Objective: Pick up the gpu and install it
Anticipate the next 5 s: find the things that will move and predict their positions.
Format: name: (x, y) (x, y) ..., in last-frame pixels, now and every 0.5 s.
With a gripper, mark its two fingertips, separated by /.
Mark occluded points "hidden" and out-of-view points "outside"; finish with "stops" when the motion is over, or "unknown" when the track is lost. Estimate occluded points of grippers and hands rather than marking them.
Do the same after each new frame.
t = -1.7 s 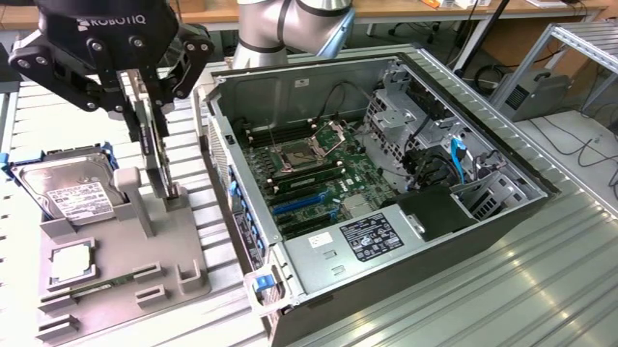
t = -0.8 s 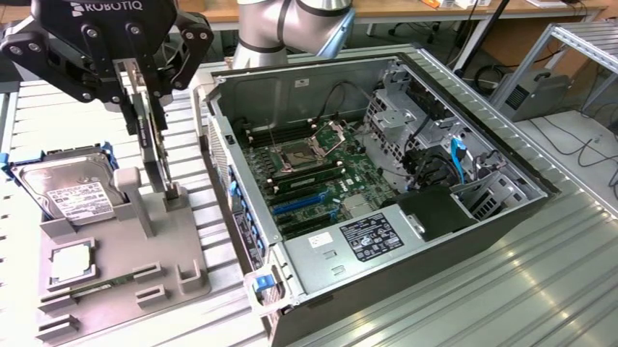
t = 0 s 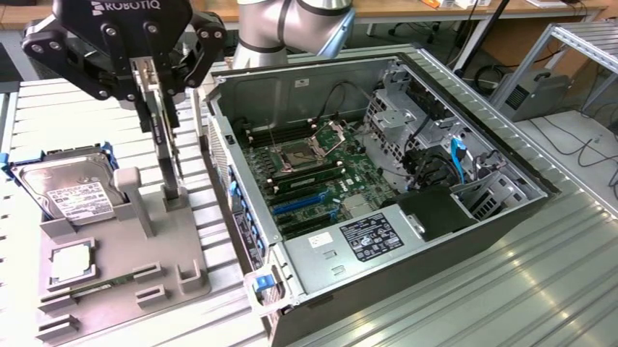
graphics card with fan: (163, 130) (190, 127) (218, 124) (245, 121) (270, 118) (286, 114) (307, 108) (329, 103) (345, 98) (361, 92) (379, 87)
black Robotiq gripper: (149, 130)/(173, 126) (176, 125)/(199, 121) (204, 120)/(226, 116) (231, 115)/(252, 110) (256, 110)/(276, 105) (273, 107)/(292, 102) (296, 102)/(315, 97) (320, 97)/(337, 93) (339, 93)/(356, 88) (359, 89)/(374, 84) (378, 85)/(392, 80)

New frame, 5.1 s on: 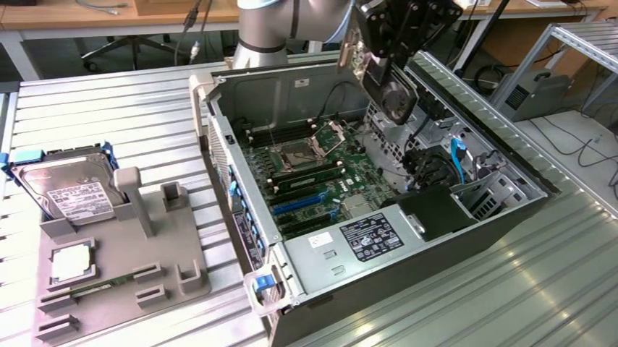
graphics card with fan: (382, 86) (392, 83) (402, 81) (412, 78) (414, 77) (415, 77) (415, 77) (414, 76) (413, 75) (410, 74) (408, 73)
black Robotiq gripper: (381, 84)/(396, 79) (392, 82)/(406, 77) (403, 80)/(416, 75) (413, 78)/(427, 73) stops

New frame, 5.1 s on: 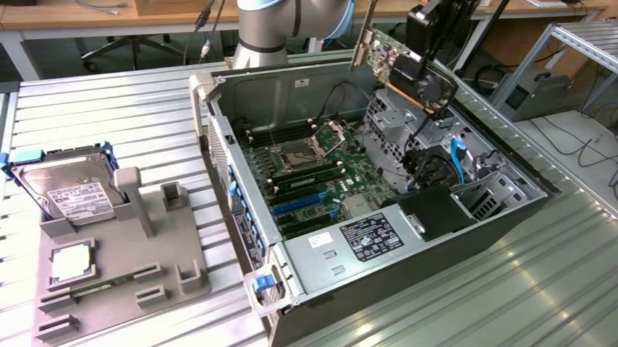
graphics card with fan: (408, 73) (406, 73) (404, 73) (402, 73) (401, 75) (399, 76) (397, 78) (396, 79) (394, 81) stops
black Robotiq gripper: (415, 79)/(425, 70) (415, 79)/(423, 70) (414, 79)/(420, 70) (413, 80)/(418, 70) (413, 81)/(415, 71) (412, 81)/(413, 72) (411, 82)/(411, 73) (410, 83)/(409, 74) stops

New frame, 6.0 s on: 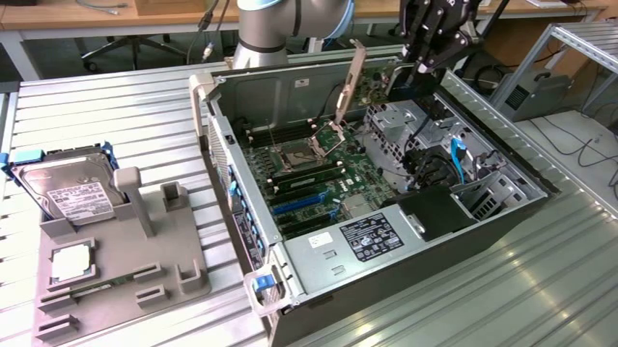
graphics card with fan: (390, 85) (384, 90) (379, 97) (372, 104) (364, 113) (358, 120) (352, 126) (344, 134) (338, 140) (336, 143) (334, 146)
black Robotiq gripper: (408, 86)/(404, 77) (402, 91)/(397, 82) (396, 96)/(391, 87) (389, 104)/(384, 95) (380, 113)/(377, 104) (374, 118)/(370, 110) (368, 124)/(364, 116) (359, 133)/(356, 124) (353, 139)/(349, 131) (350, 143)/(346, 134) (349, 145)/(345, 136)

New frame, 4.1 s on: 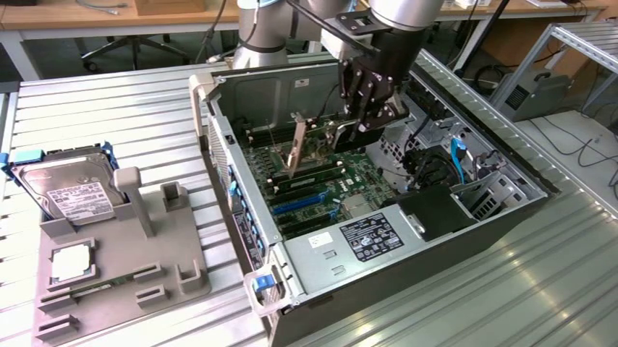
graphics card with fan: (337, 142) (336, 144) (334, 146) (333, 147) (332, 147) (332, 147) (332, 147) (329, 150) (326, 152) (324, 154) (322, 157)
black Robotiq gripper: (351, 141)/(348, 132) (350, 143)/(346, 134) (349, 145)/(345, 136) (347, 147)/(344, 138) (347, 147)/(343, 139) (347, 147)/(343, 139) (347, 147)/(343, 139) (344, 150)/(340, 141) (341, 152)/(337, 144) (339, 155)/(335, 146) (337, 158)/(334, 149)

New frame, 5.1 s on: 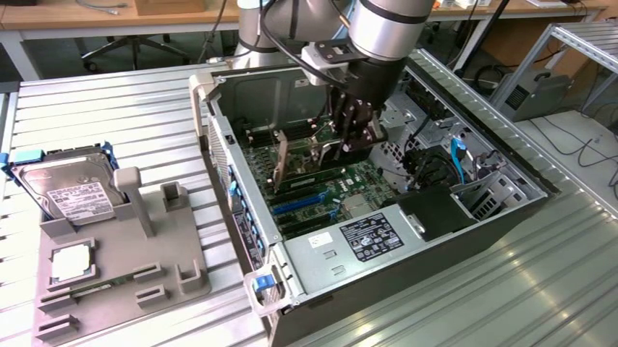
graphics card with fan: (322, 157) (319, 161) (318, 164) (316, 166) (315, 168) (314, 170) (314, 171) (312, 174) (310, 177) stops
black Robotiq gripper: (337, 158)/(333, 149) (334, 161)/(330, 152) (332, 164)/(328, 155) (331, 166)/(327, 157) (330, 168)/(327, 159) (330, 170)/(326, 161) (329, 171)/(326, 163) (328, 173)/(324, 165) (326, 176)/(322, 167) stops

